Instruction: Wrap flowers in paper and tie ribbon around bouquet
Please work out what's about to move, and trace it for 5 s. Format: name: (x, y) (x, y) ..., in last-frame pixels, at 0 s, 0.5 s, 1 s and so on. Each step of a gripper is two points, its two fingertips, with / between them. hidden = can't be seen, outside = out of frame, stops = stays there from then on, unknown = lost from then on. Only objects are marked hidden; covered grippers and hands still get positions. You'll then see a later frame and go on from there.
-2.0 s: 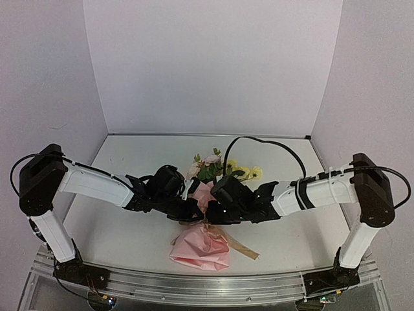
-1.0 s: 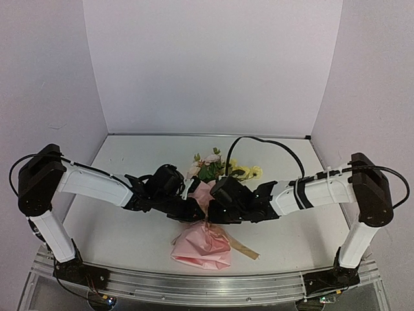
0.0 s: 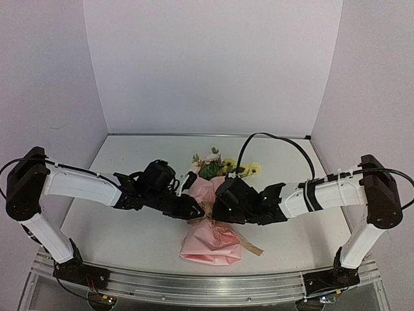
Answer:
tan satin ribbon: (217, 224) (215, 225) (213, 225) (213, 225) (213, 225) (213, 225) (212, 225) stops
left gripper: (205, 213)/(202, 216) (204, 218)/(201, 222) (202, 222)/(200, 226) (201, 223)/(200, 227) (201, 223)/(200, 227) (201, 224)/(200, 227) (201, 224)/(200, 227) (201, 224)/(200, 227) (201, 223)/(200, 226) (200, 219)/(198, 222) (196, 210)/(194, 213)

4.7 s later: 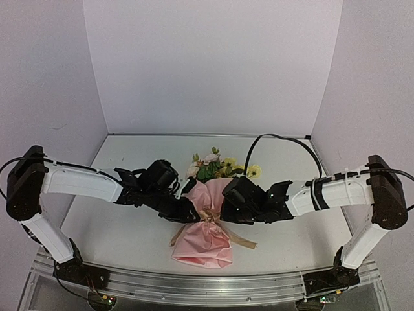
tan satin ribbon: (210, 224) (209, 224) (209, 224) (209, 224) (209, 223) (209, 222) (207, 221) (206, 220) (201, 215) stops
left gripper: (200, 218)/(198, 221) (195, 211)/(193, 215) (193, 216)/(190, 219) (191, 217)/(189, 220) (187, 214)/(185, 217) (181, 212)/(179, 215) (174, 211)/(172, 213) (172, 207)/(170, 210) (167, 202)/(165, 205) (164, 202)/(163, 205) (164, 204)/(162, 207)
right gripper: (221, 214)/(221, 220) (219, 214)/(220, 218) (218, 213)/(219, 217) (218, 213)/(219, 217) (224, 217)/(225, 221) (230, 218)/(230, 224) (233, 218)/(233, 223) (235, 219)/(235, 224) (235, 217)/(235, 223) (237, 217)/(237, 223) (239, 218)/(239, 223)

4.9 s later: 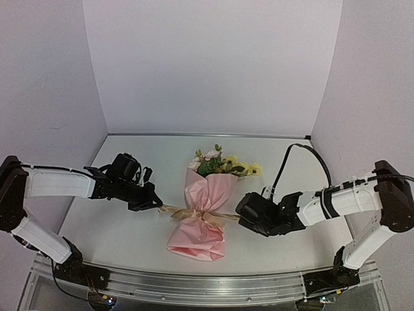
left gripper: (163, 203)/(161, 207) (170, 207)/(168, 210) (170, 203)/(168, 206) (172, 211)/(170, 214) (177, 219)/(176, 223) (178, 214)/(177, 220) (174, 209)/(173, 216) (171, 201)/(169, 208) (168, 195)/(165, 201) (164, 198)/(161, 205) (161, 201)/(158, 208)

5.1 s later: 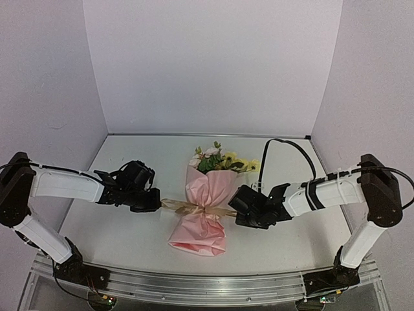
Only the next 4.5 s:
tan satin ribbon: (198, 209) (199, 208) (201, 204) (203, 211) (206, 214) (208, 215) stops
left gripper: (161, 201)/(158, 209) (160, 200)/(157, 206) (161, 198)/(158, 203) (163, 206)/(160, 210) (164, 205)/(162, 209) (178, 204)/(176, 208) (198, 207)/(195, 210) (197, 208)/(195, 212) (194, 207)/(192, 210) (163, 161)/(156, 170)
right gripper: (237, 215)/(236, 223) (239, 213)/(238, 220) (243, 209)/(242, 216) (245, 214)/(245, 221) (251, 216)/(249, 224) (241, 208)/(240, 216) (224, 199)/(224, 206) (222, 209)/(223, 218) (223, 216)/(225, 226) (267, 179)/(268, 191)

